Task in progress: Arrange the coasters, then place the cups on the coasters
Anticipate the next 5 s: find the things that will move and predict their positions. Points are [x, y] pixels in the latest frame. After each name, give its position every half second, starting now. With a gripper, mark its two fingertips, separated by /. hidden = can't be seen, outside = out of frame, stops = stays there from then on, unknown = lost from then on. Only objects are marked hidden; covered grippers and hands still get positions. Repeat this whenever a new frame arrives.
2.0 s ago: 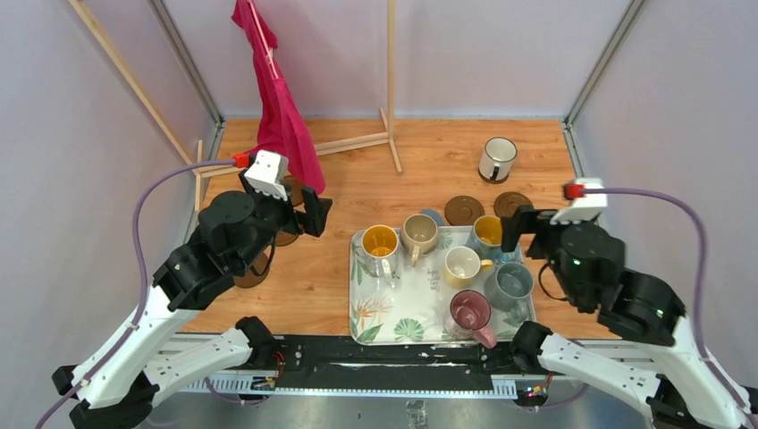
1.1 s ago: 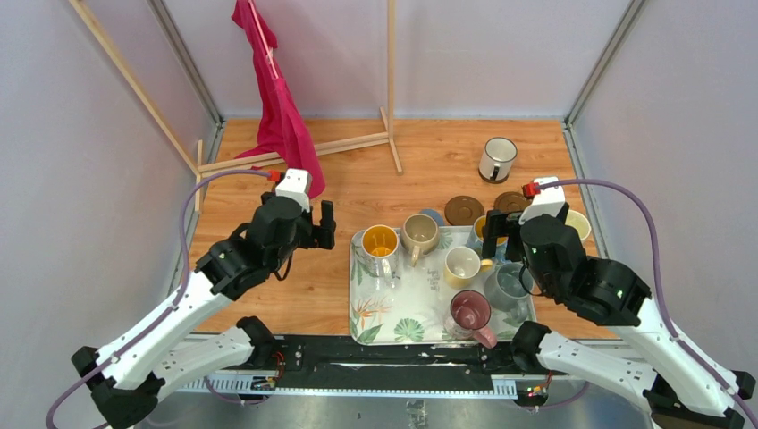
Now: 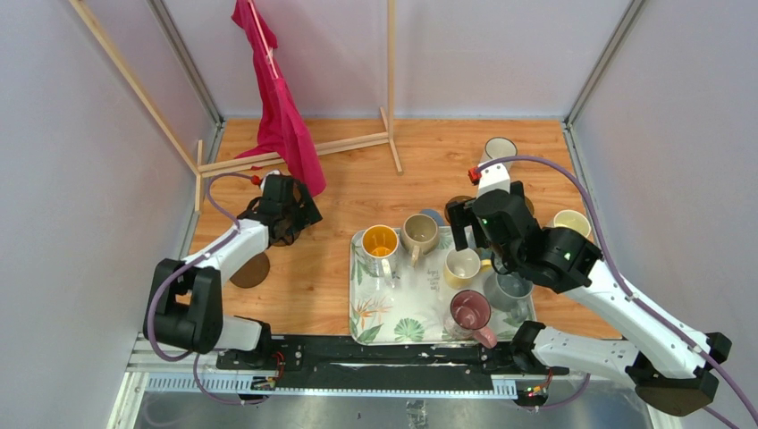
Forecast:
red coaster: hidden [264, 224] [264, 224] hidden [258, 224] [252, 223] [245, 225] [244, 225] [244, 225] hidden hidden
robot's left gripper: [288, 230]/[317, 216] [282, 223]/[311, 208] [267, 208]/[294, 192] [276, 223]/[304, 207] [278, 229]/[306, 215] [266, 211]/[293, 194] [264, 214]/[290, 196] [252, 219]/[277, 200] [268, 224]/[295, 207] [263, 254]/[290, 233] [262, 261]/[288, 238]
robot's right gripper: [458, 223]/[499, 209] [453, 221]/[493, 207] [454, 220]/[494, 205] [459, 217]/[498, 203] [462, 220]/[502, 206] [463, 220]/[503, 206] [464, 221]/[504, 208] [467, 223]/[507, 211] [461, 226]/[500, 212] [443, 222]/[481, 211] [433, 206]/[472, 198]

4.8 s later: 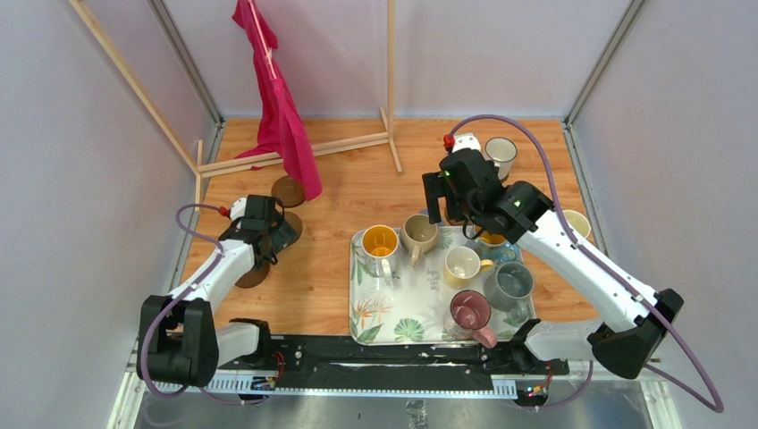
brown wooden coaster: [250, 268] [250, 268] [250, 268] [250, 268] [251, 269] [251, 270] [251, 270] [251, 270] [252, 270] [266, 270] [288, 273]
robot's left gripper: [262, 260]/[288, 237] [252, 265]/[278, 241] [232, 275]/[256, 250] [231, 270]/[256, 247] [236, 269]/[260, 249] [258, 272]/[281, 253] [235, 277]/[260, 252] [276, 255]/[303, 235] [228, 266]/[250, 238] [239, 262]/[255, 234] [263, 275]/[284, 248]
robot's right gripper: [435, 206]/[474, 198] [429, 208]/[467, 199] [428, 208]/[464, 198] [422, 209]/[455, 198] [421, 211]/[453, 200] [408, 215]/[440, 202] [396, 215]/[427, 202] stops

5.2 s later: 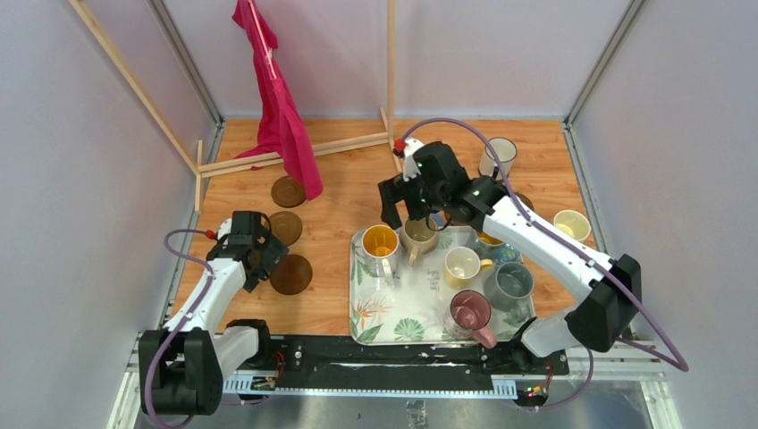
brown wooden coaster: [290, 274] [290, 274] [299, 271] [303, 271] [306, 271] [306, 264] [306, 257] [305, 256] [303, 284] [301, 304] [303, 300]
robot's left gripper: [258, 281]/[282, 255] [267, 284]/[292, 261] [281, 269]/[303, 249] [276, 282]/[300, 259] [287, 273]/[304, 256] [290, 264]/[305, 249] [294, 256]/[308, 242] [304, 256]/[316, 242] [305, 267]/[321, 250] [280, 286]/[307, 265] [277, 317]/[309, 298]
robot's right gripper: [382, 217]/[411, 201] [327, 233]/[352, 214] [315, 259]/[332, 248] [316, 272]/[332, 264] [314, 270]/[328, 264] [317, 264]/[329, 261] [315, 257]/[328, 255] [296, 242]/[308, 240] [289, 240]/[300, 238] [300, 248]/[322, 238] [329, 231]/[354, 221]

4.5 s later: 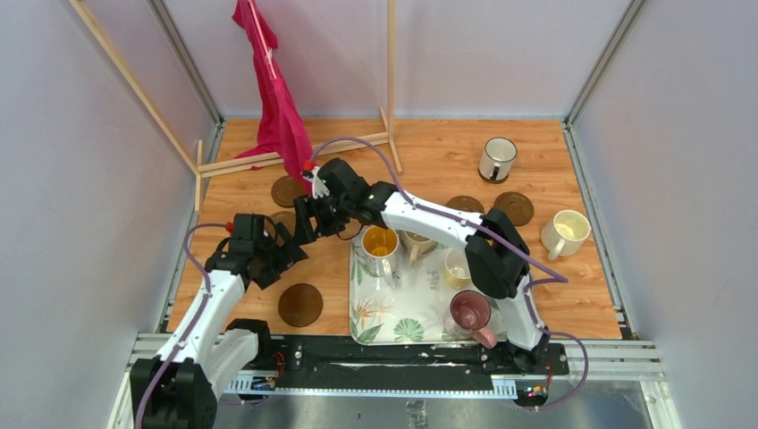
brown wooden coaster: [301, 305] [303, 300] [305, 295] [307, 291] [309, 286] [311, 281] [314, 277] [316, 272] [318, 267] [320, 263] [322, 258]
robot's left gripper: [281, 277]/[306, 255] [275, 314]/[306, 293] [285, 318]/[316, 297] [293, 304]/[322, 283] [290, 269]/[317, 249] [286, 273]/[301, 258] [302, 261]/[306, 257] [304, 258]/[307, 254] [310, 258]/[312, 256] stops
robot's right gripper: [295, 242]/[314, 235] [323, 234]/[348, 223] [333, 234]/[358, 223] [333, 235]/[358, 224] [330, 237]/[353, 227] [326, 243]/[342, 237] [326, 251]/[340, 248] [325, 245]/[339, 245] [314, 240]/[328, 239] [329, 239]/[348, 234] [325, 238]/[346, 235]

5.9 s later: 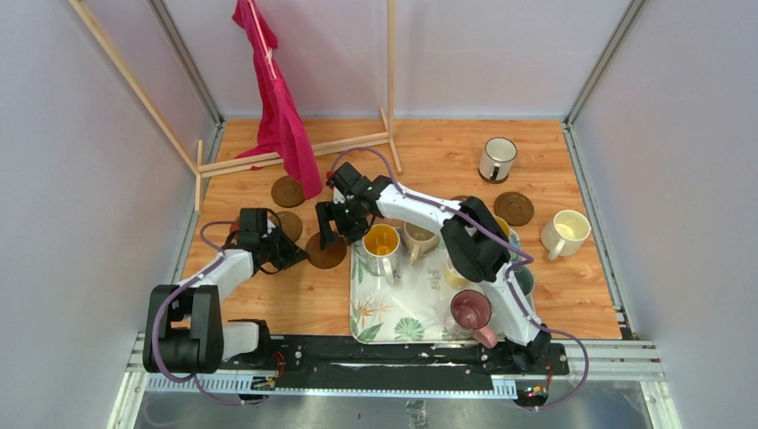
brown wooden coaster: [326, 250] [321, 248] [315, 245] [316, 250] [316, 256] [314, 241] [314, 237] [316, 231] [317, 228] stops
robot's left gripper: [306, 256]/[306, 255] [300, 256]/[301, 256] [300, 257]/[300, 257] [294, 268]/[301, 261] [287, 269]/[307, 253] [309, 263]/[320, 249] [293, 247]/[306, 232] [302, 246]/[308, 240] [293, 246]/[304, 235] [297, 237]/[303, 230] [301, 233]/[305, 230]
robot's right gripper: [322, 249]/[346, 244] [318, 252]/[342, 250] [313, 246]/[330, 248] [313, 232]/[335, 229] [327, 245]/[347, 241] [321, 248]/[334, 249] [321, 231]/[334, 232] [326, 232]/[338, 233] [328, 225]/[340, 225] [327, 219]/[338, 219] [330, 220]/[336, 221]

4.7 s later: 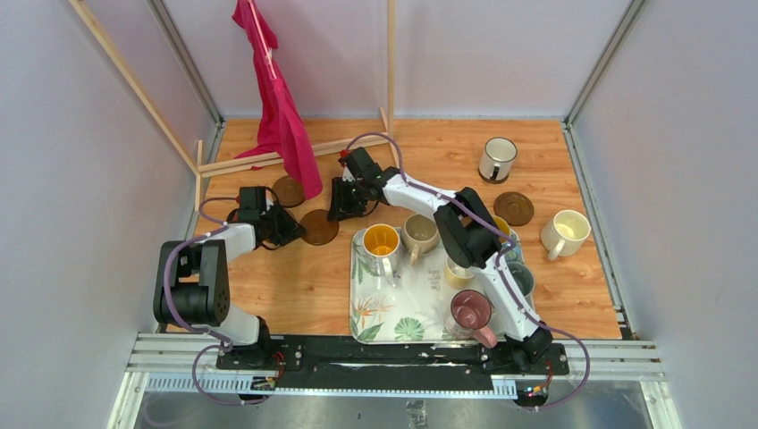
brown wooden coaster: [319, 226] [322, 227] [324, 228] [324, 225] [323, 222] [324, 222] [327, 223] [329, 222] [330, 220] [332, 216] [341, 208]
robot's left gripper: [300, 234]/[305, 229] [302, 233]/[305, 230] [306, 238]/[309, 234] [307, 235]/[310, 231] [309, 232]/[312, 229] [311, 233]/[314, 230] [307, 234]/[314, 228] [311, 227]/[320, 218] [313, 223]/[321, 216] [316, 217]/[323, 210] [325, 210]/[332, 203]
robot's right gripper: [327, 220]/[336, 220] [327, 217]/[334, 217] [323, 206]/[332, 207] [337, 219]/[346, 219] [335, 218]/[343, 219] [319, 219]/[326, 221] [331, 206]/[341, 207] [338, 215]/[347, 216] [339, 213]/[347, 214] [339, 210]/[348, 212] [344, 202]/[352, 204]

